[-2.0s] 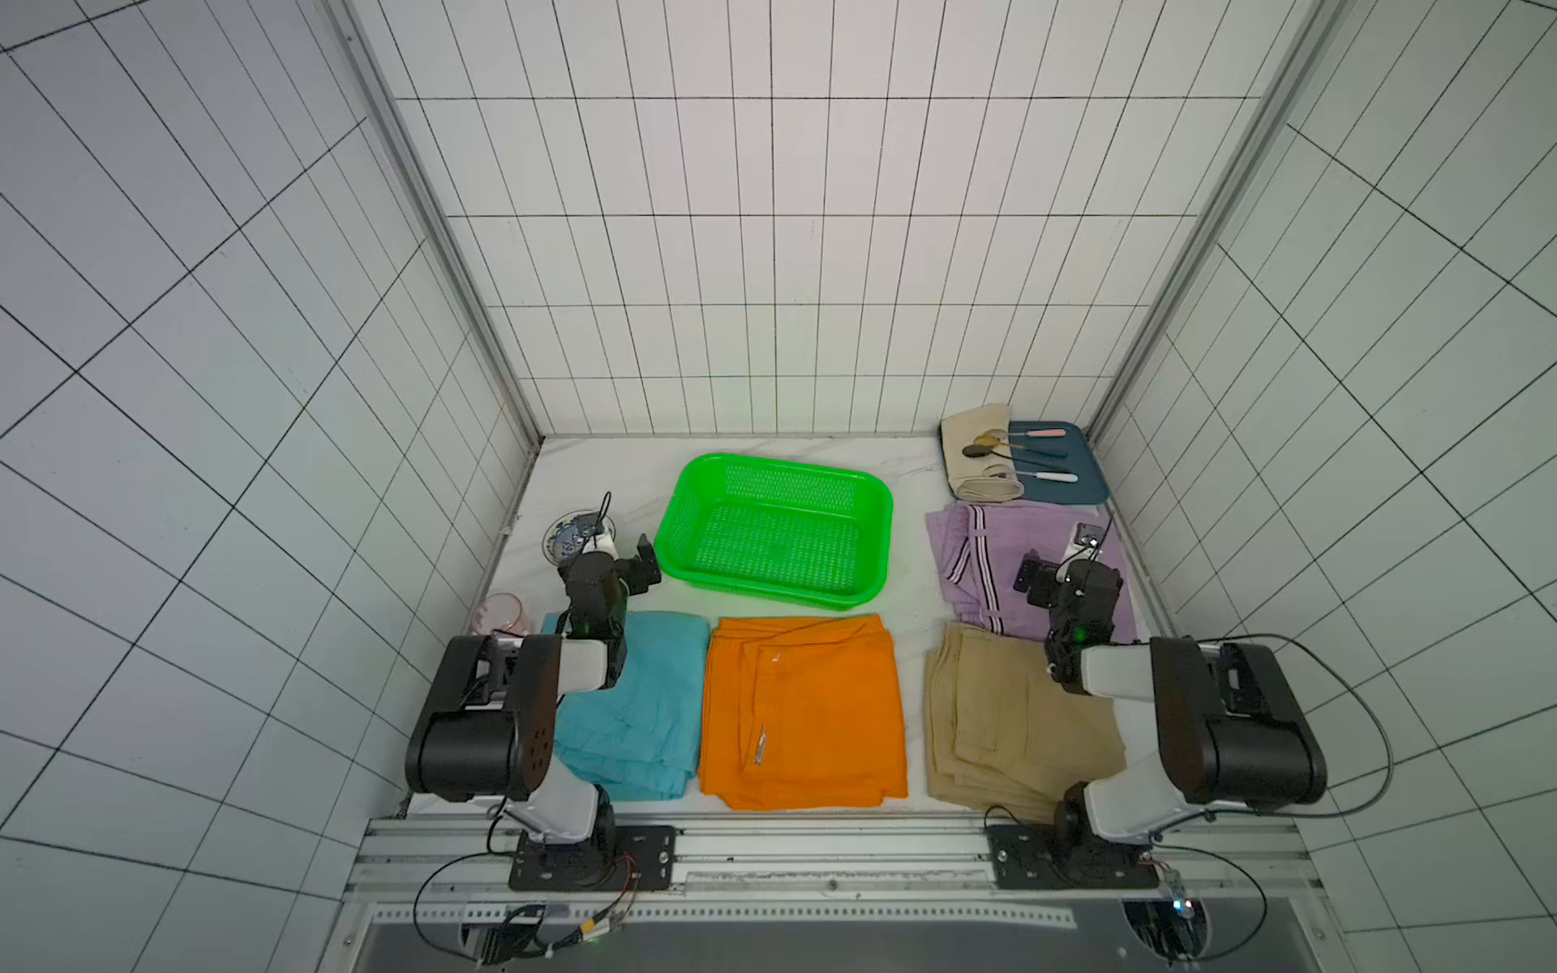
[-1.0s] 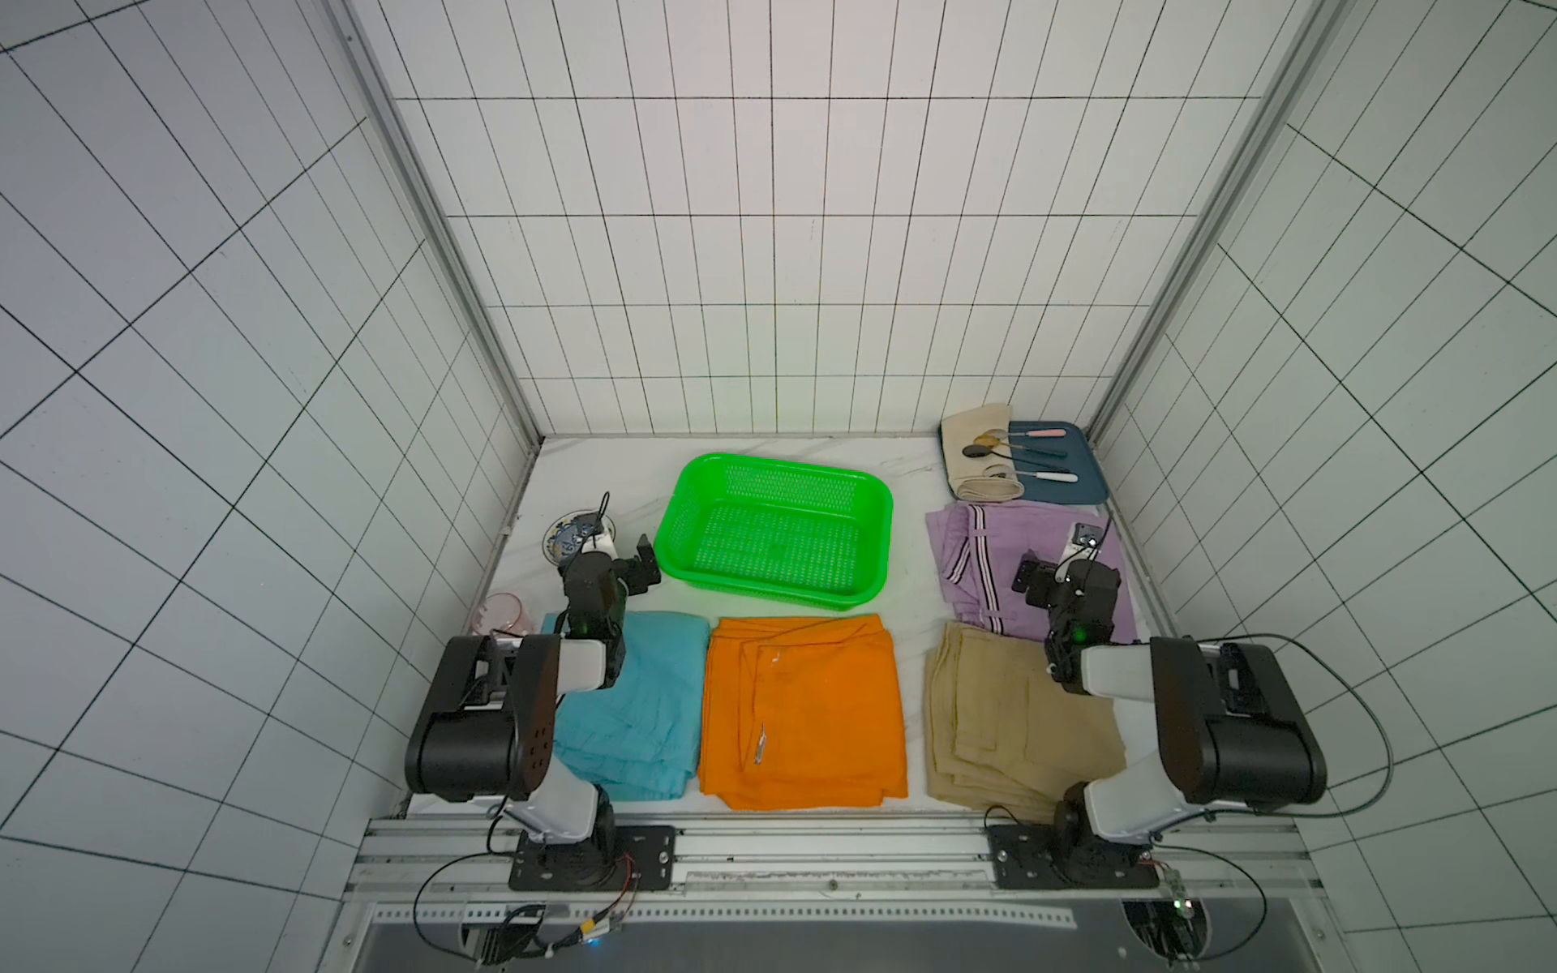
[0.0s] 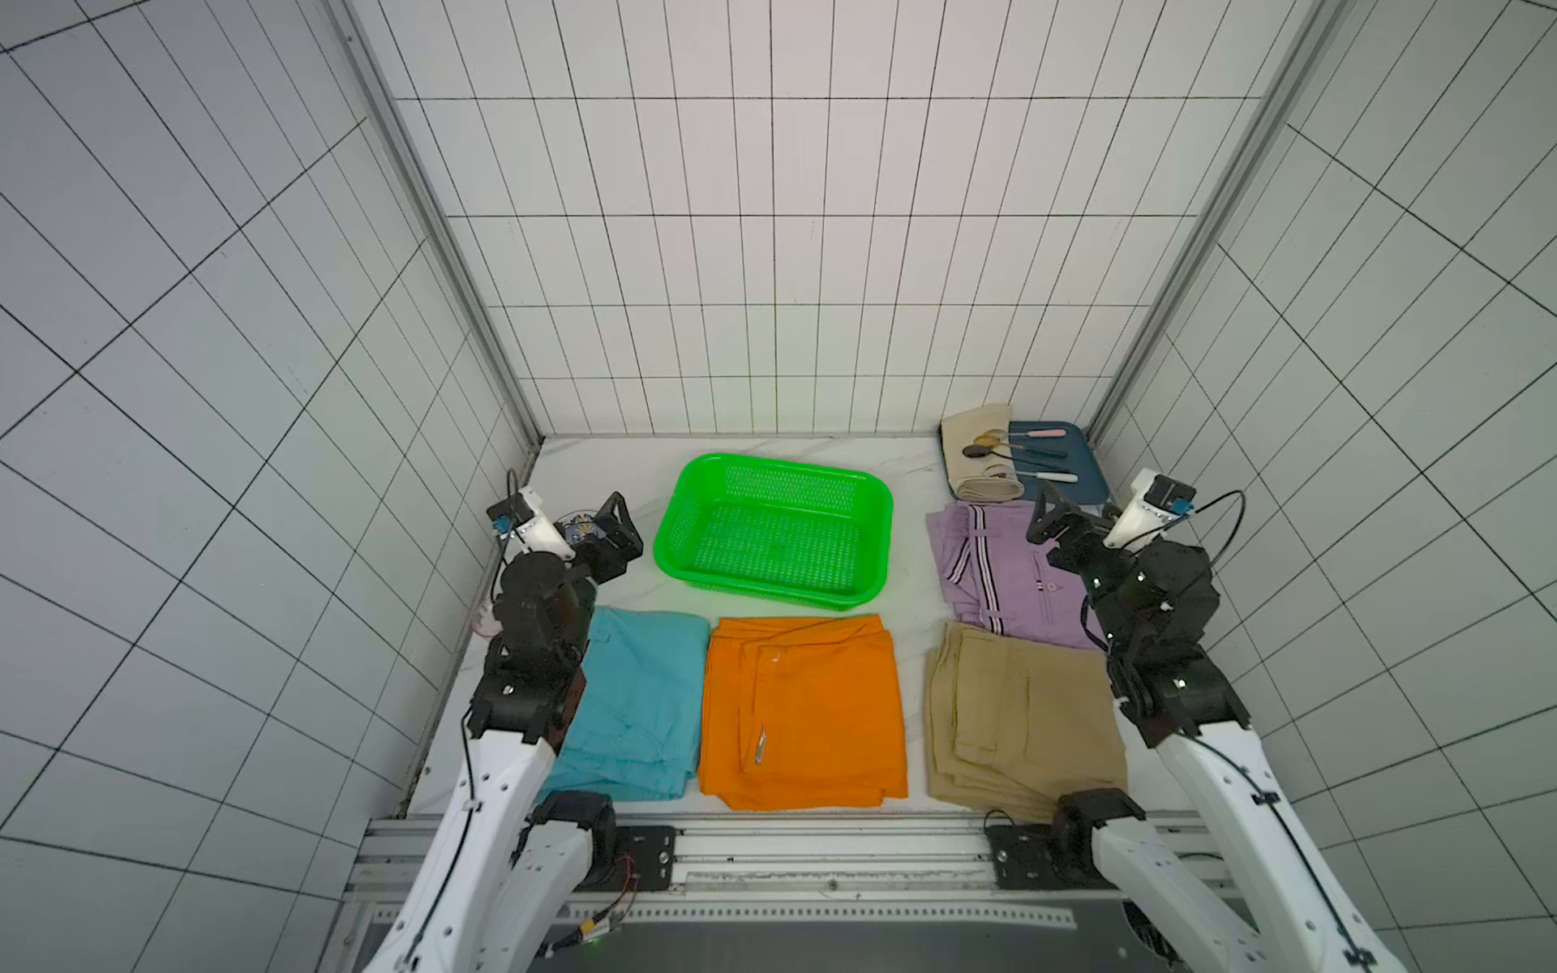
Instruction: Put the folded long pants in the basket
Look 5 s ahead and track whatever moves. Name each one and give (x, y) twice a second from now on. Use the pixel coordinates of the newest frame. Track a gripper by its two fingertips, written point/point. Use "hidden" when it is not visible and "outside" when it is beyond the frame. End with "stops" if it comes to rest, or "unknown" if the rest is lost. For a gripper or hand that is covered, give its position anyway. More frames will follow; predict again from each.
folded orange pants: (803, 710) (803, 710) (803, 710) (804, 710) (815, 705) (815, 705) (815, 705) (817, 703) (817, 705) (817, 708) (817, 653)
robot's left gripper: (562, 525)/(620, 497) (603, 556)/(654, 535) (611, 565)/(662, 541) (629, 564)/(679, 542) (685, 662)/(723, 639) (717, 700)/(762, 679) (738, 694)/(751, 688) (745, 691)/(750, 688) (740, 691)/(746, 689) (743, 687)/(748, 684) (733, 615)/(738, 613)
robot's right gripper: (1037, 486)/(1097, 507) (895, 633)/(930, 640) (858, 663)/(894, 668) (863, 669)/(886, 671) (889, 658)/(893, 658) (894, 663)/(898, 664) (879, 662)/(902, 666) (871, 674)/(891, 678) (876, 680)/(906, 685) (883, 676)/(887, 676) (910, 618)/(915, 618)

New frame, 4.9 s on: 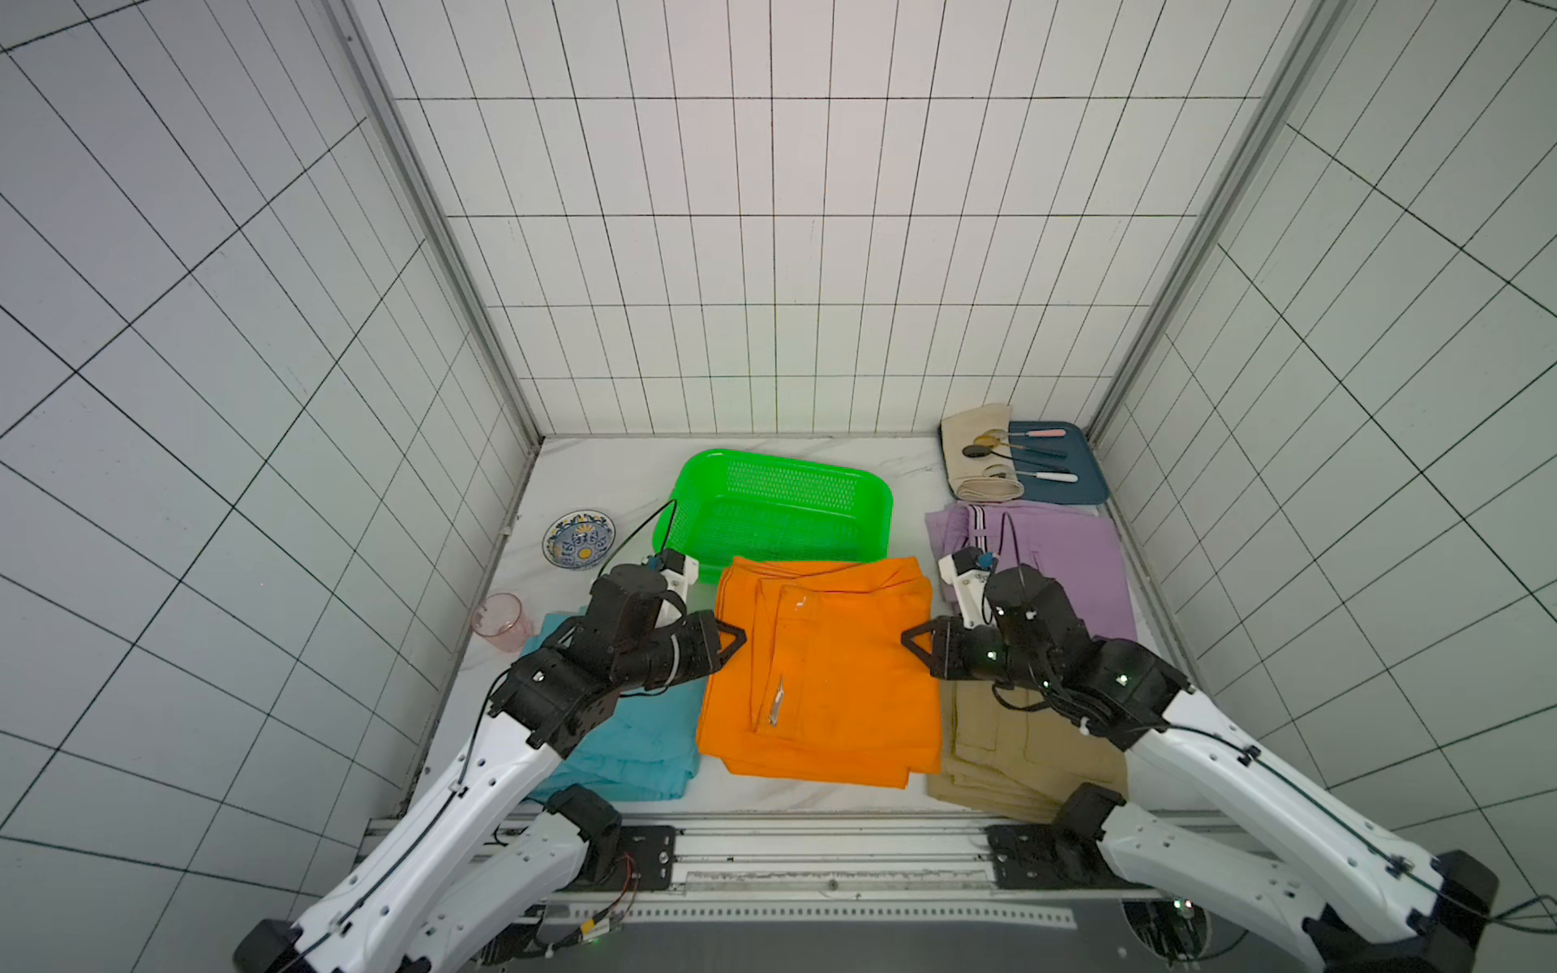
folded orange pants: (822, 671) (798, 579) (789, 536) (791, 530) (803, 528) stops
folded teal pants: (611, 705) (611, 705) (611, 705) (611, 705) (611, 705) (611, 705) (611, 705) (611, 705) (611, 705) (620, 708) (692, 720)
green plastic basket: (774, 525) (774, 525) (771, 525) (779, 524) (793, 523) stops
robot's left gripper: (737, 637)/(743, 635) (722, 539)/(727, 536) (728, 497)/(733, 493) (725, 516)/(729, 513) (739, 528)/(744, 525) (720, 507)/(743, 499) (675, 511)/(728, 486) (583, 576)/(641, 545) (566, 576)/(625, 542) (574, 575)/(633, 542) (606, 576)/(661, 545)
robot's right gripper: (906, 637)/(911, 637) (883, 551)/(889, 551) (859, 517)/(865, 518) (847, 523)/(852, 524) (865, 515)/(870, 516) (879, 506)/(894, 510) (873, 505)/(900, 511) (754, 672)/(791, 658) (700, 703)/(734, 697) (686, 712)/(691, 711) (788, 722)/(790, 722)

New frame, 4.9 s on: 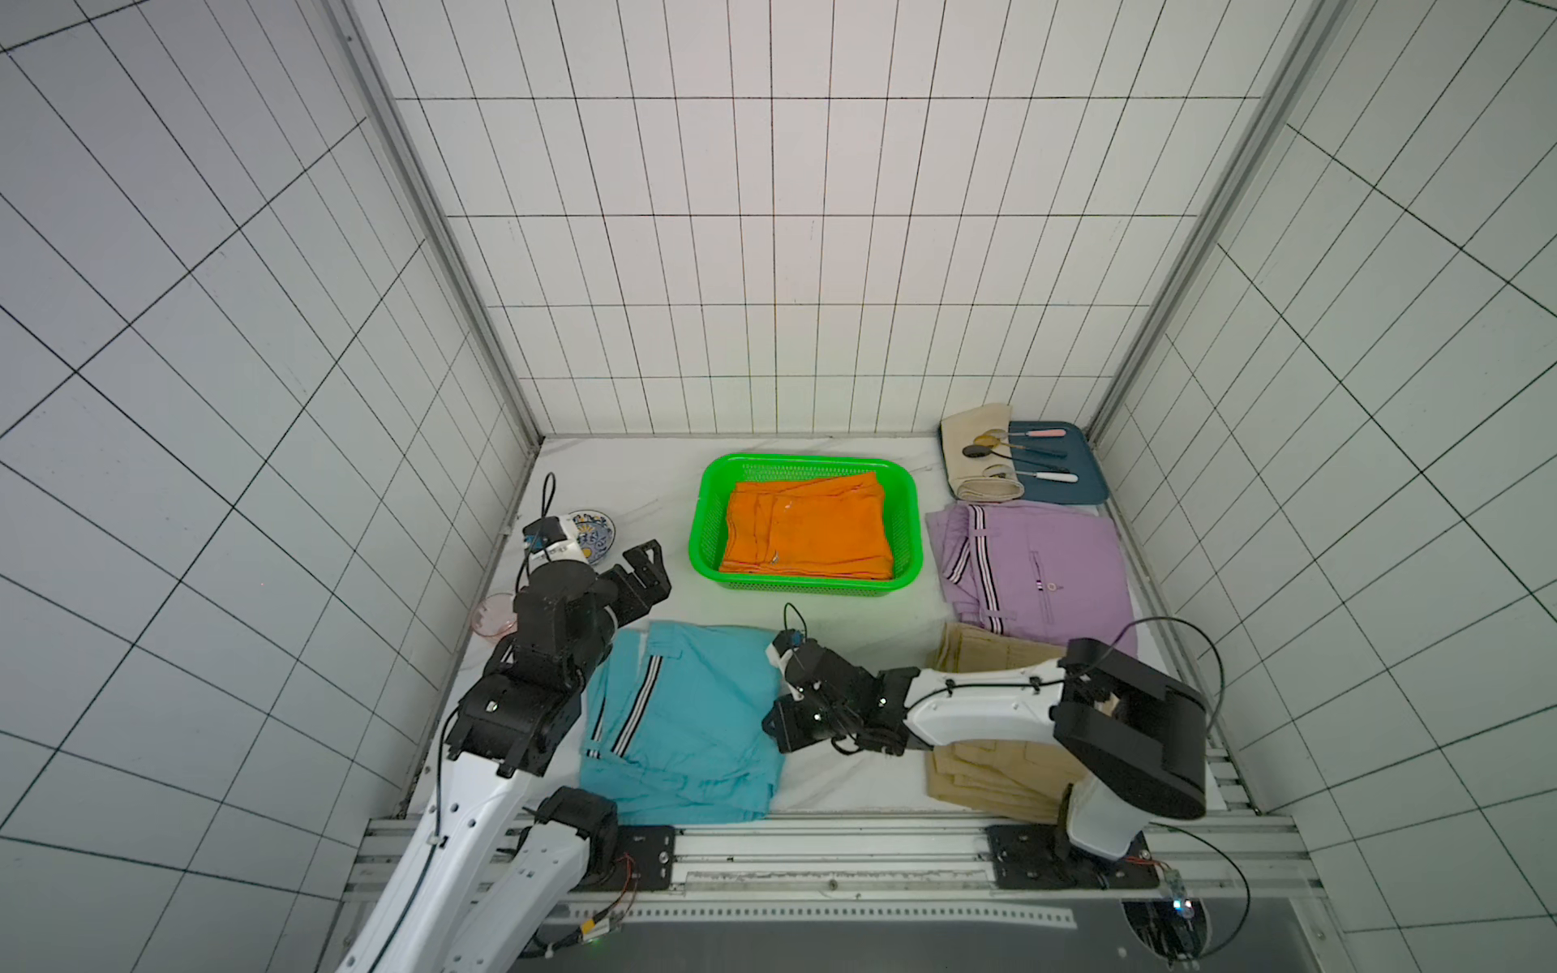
folded teal pants: (684, 722) (748, 704) (795, 691) (794, 692) (795, 691) (789, 692) (778, 667) (809, 559) (822, 516) (815, 518) (814, 525)
robot's left gripper: (599, 575)/(656, 545) (629, 610)/(676, 574) (689, 699)/(730, 664) (706, 696)/(745, 664) (732, 688)/(752, 673) (731, 687)/(737, 683) (709, 658)/(716, 654) (736, 545)/(743, 541) (769, 505)/(775, 501) (762, 525)/(768, 521) (755, 521)/(761, 517)
robot's right gripper: (766, 722)/(768, 721) (873, 704)/(875, 704) (877, 703)/(879, 703) (871, 711)/(874, 711) (868, 710)/(871, 711) (866, 706)/(868, 706) (861, 674)/(863, 673) (889, 572)/(892, 572) (894, 512)/(896, 513) (880, 530)/(883, 531) (880, 513)/(882, 513)

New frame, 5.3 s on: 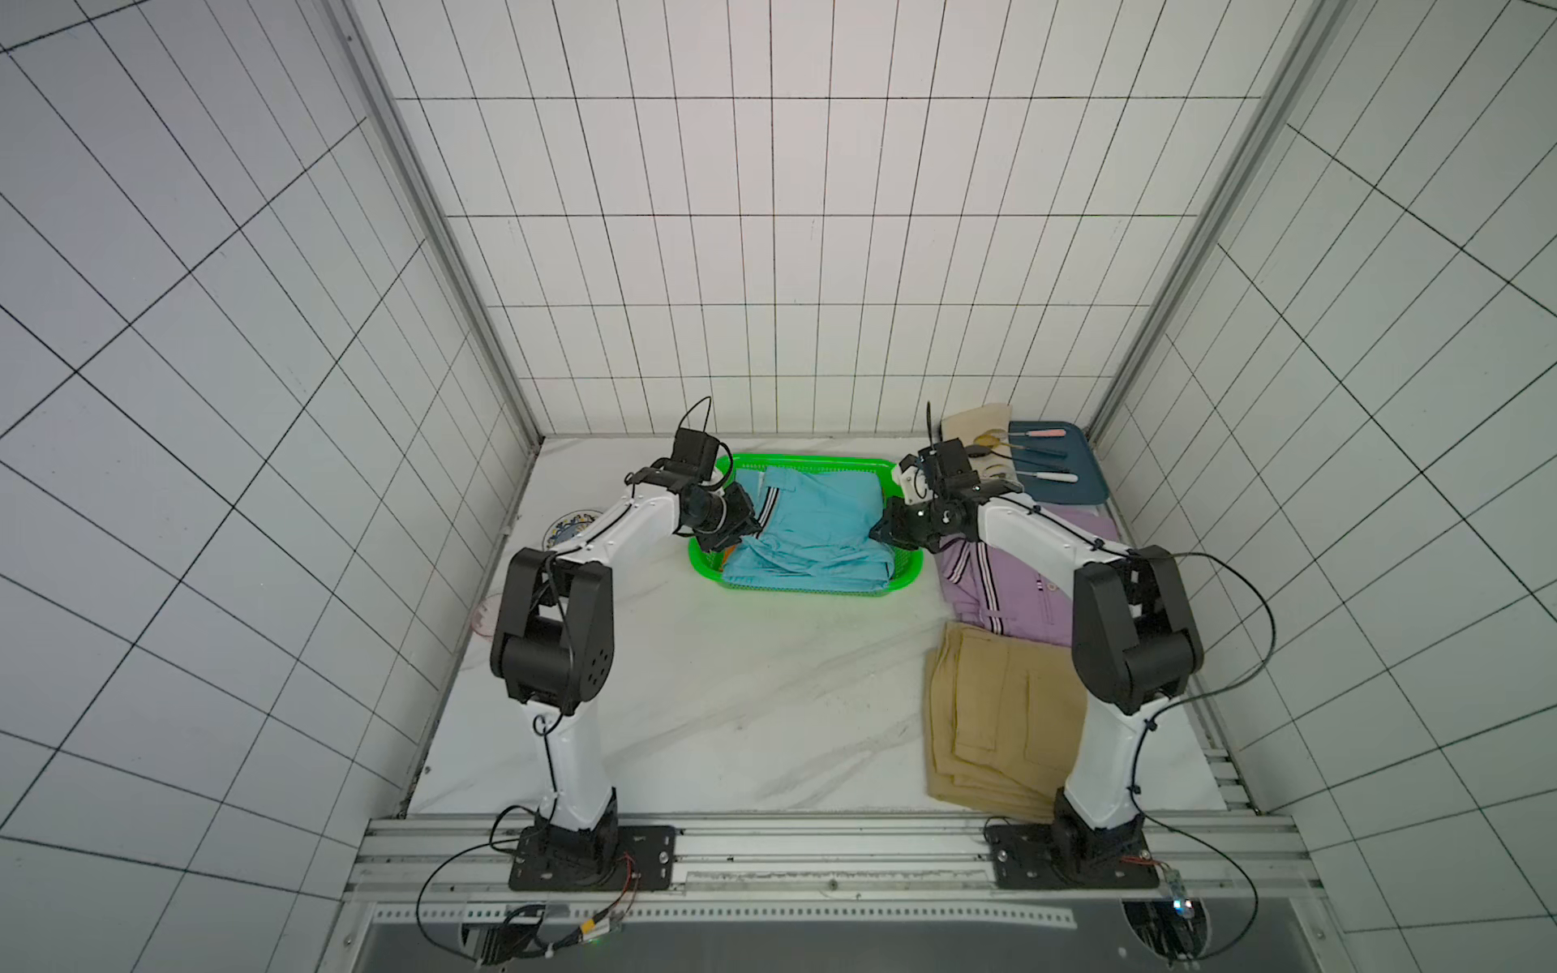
robot's left gripper: (753, 531)/(758, 527) (752, 540)/(765, 530) (737, 522)/(748, 515) (767, 553)/(768, 552) (764, 552)/(765, 552) (729, 553)/(750, 540) (684, 544)/(723, 519) (764, 651)/(808, 646) (814, 702)/(867, 699) (898, 680)/(947, 677) (953, 683)/(973, 682)
robot's right gripper: (876, 532)/(878, 533) (876, 532)/(885, 535) (889, 500)/(909, 503) (837, 556)/(850, 559) (838, 556)/(852, 558) (877, 536)/(906, 537) (916, 525)/(959, 529) (964, 518)/(1022, 529) (991, 521)/(1053, 536) (1010, 522)/(1076, 540) (1009, 523)/(1075, 542)

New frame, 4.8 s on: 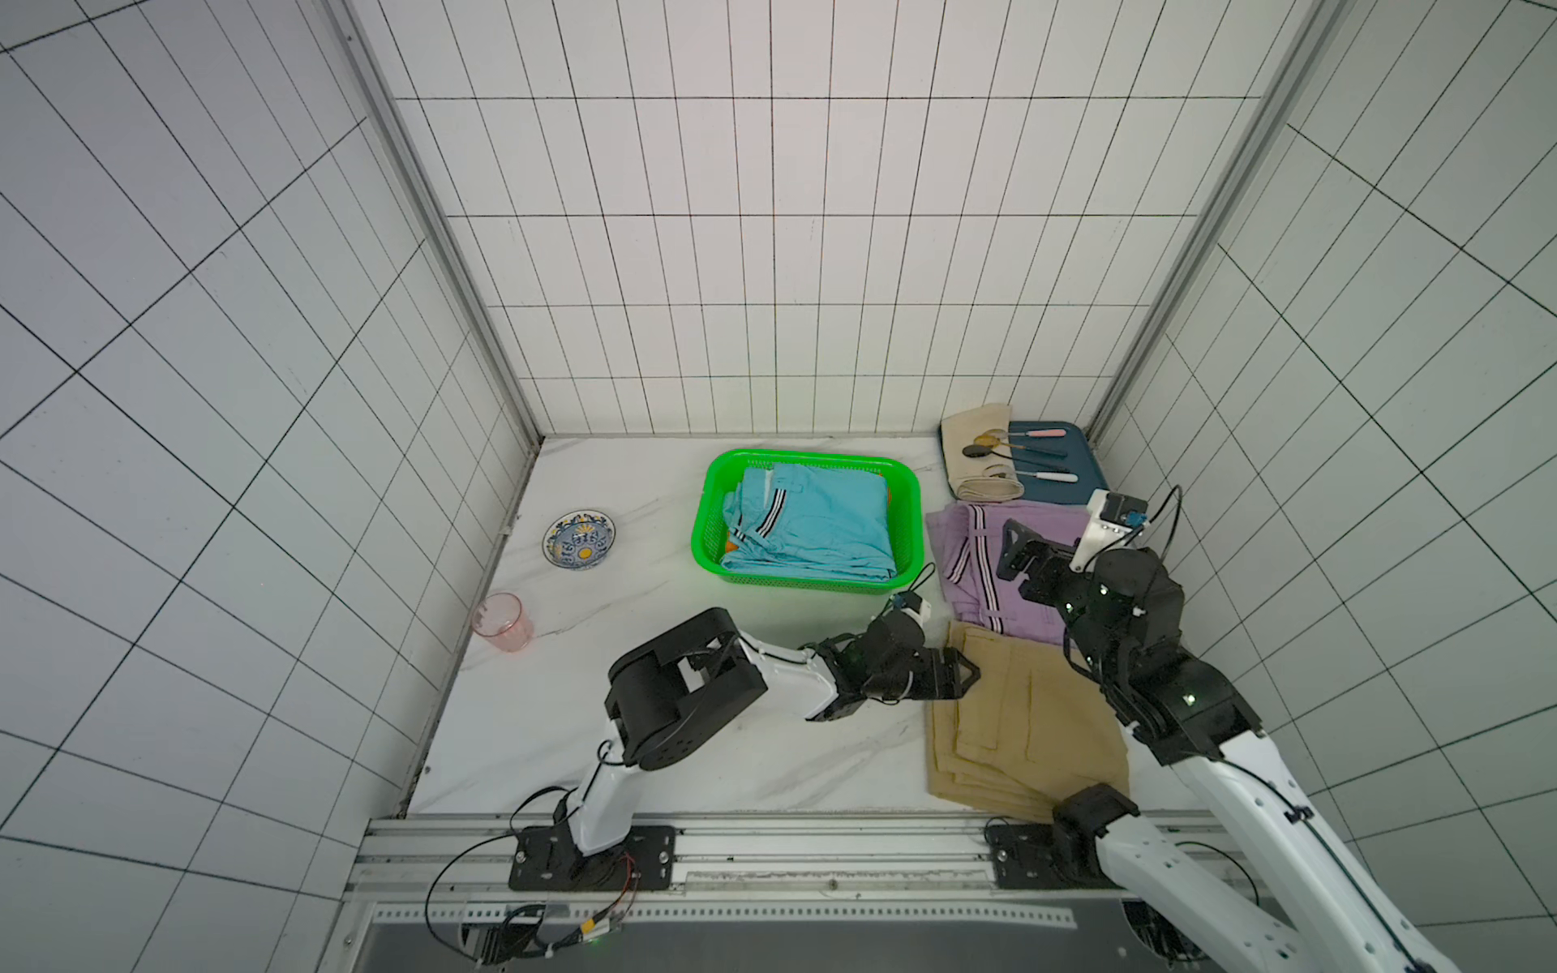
folded khaki pants: (1024, 720) (1025, 727) (893, 723) (815, 714) (815, 718) (815, 718) (815, 718) (813, 720) (819, 663) (817, 535) (815, 516)
robot's left gripper: (934, 680)/(978, 678) (942, 695)/(945, 694) (808, 687)/(813, 686) (737, 680)/(741, 679) (733, 682)/(737, 681) (731, 682)/(735, 681) (732, 683)/(736, 682) (733, 684)/(736, 682) (739, 613)/(743, 611) (749, 478)/(753, 476) (761, 472)/(765, 469)
robot's right gripper: (1010, 523)/(1076, 542) (1007, 524)/(1073, 542) (975, 531)/(1031, 547) (927, 620)/(972, 644) (879, 629)/(904, 648) (874, 673)/(897, 688) (875, 693)/(902, 709) (876, 705)/(878, 706) (895, 653)/(898, 653) (891, 530)/(894, 531) (880, 504)/(883, 505)

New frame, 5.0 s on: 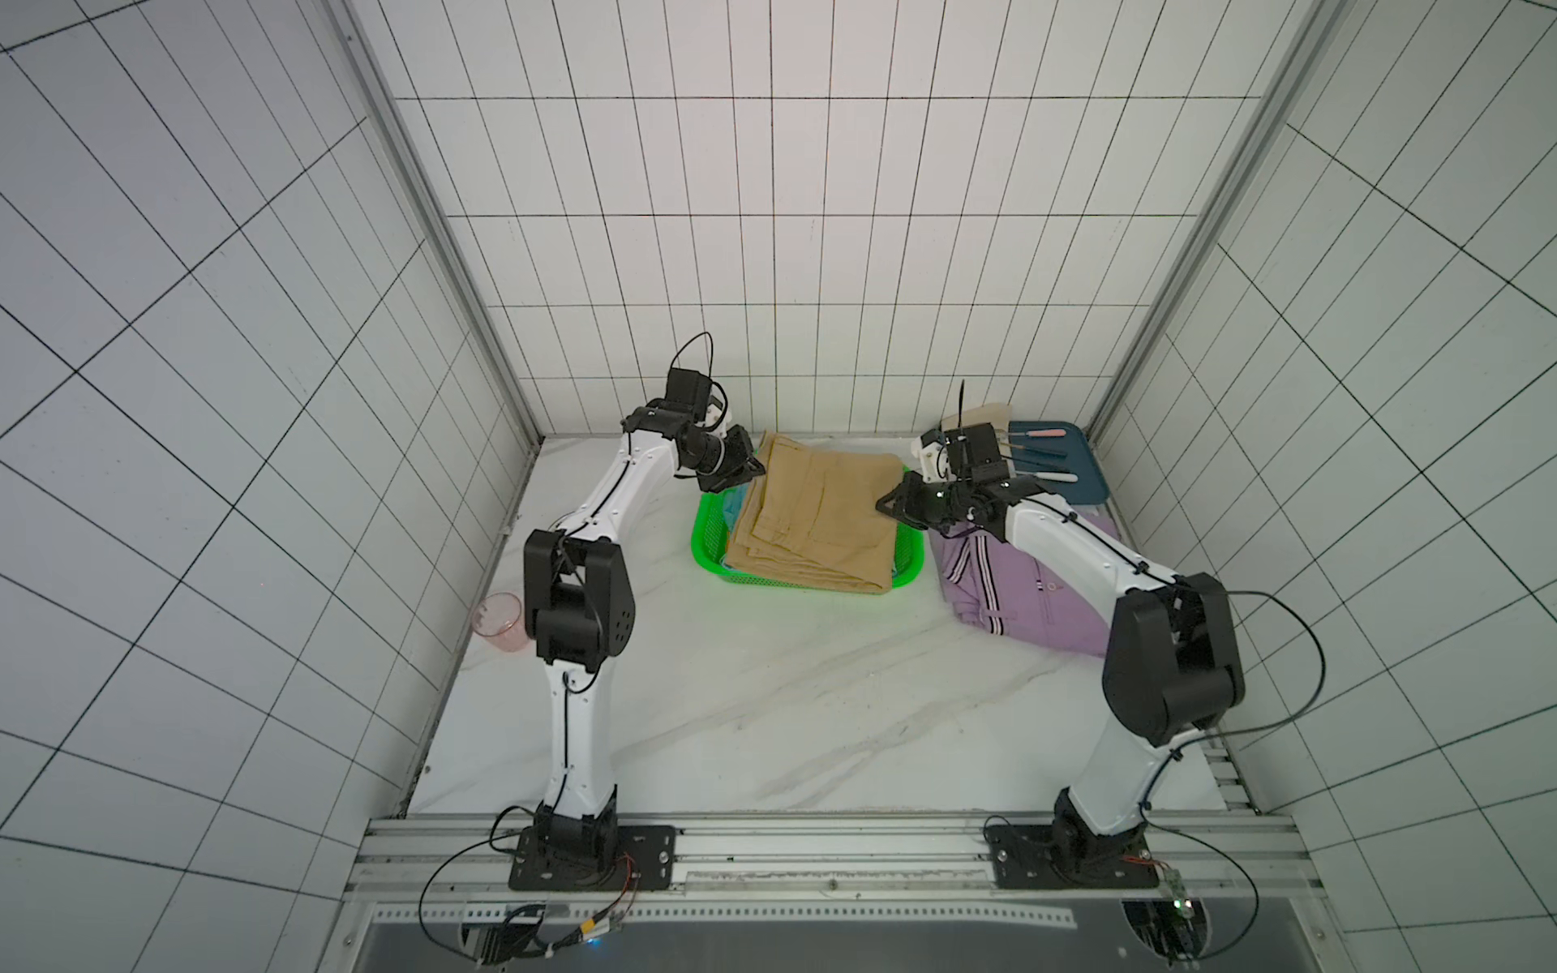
robot's left gripper: (761, 472)/(765, 469) (753, 493)/(756, 491) (726, 499)/(757, 476) (761, 509)/(762, 508) (779, 546)/(780, 546) (767, 543)/(767, 542) (790, 435)/(791, 435) (785, 486)/(786, 485) (749, 482)/(767, 459) (642, 559)/(688, 540) (634, 563)/(683, 542)
robot's right gripper: (880, 504)/(883, 505) (879, 513)/(881, 515) (874, 504)/(893, 511) (882, 498)/(898, 502) (836, 545)/(845, 551) (836, 541)/(846, 547) (862, 479)/(879, 484) (862, 491)/(880, 496) (922, 476)/(960, 491) (996, 579)/(1026, 625) (985, 604)/(1008, 651)

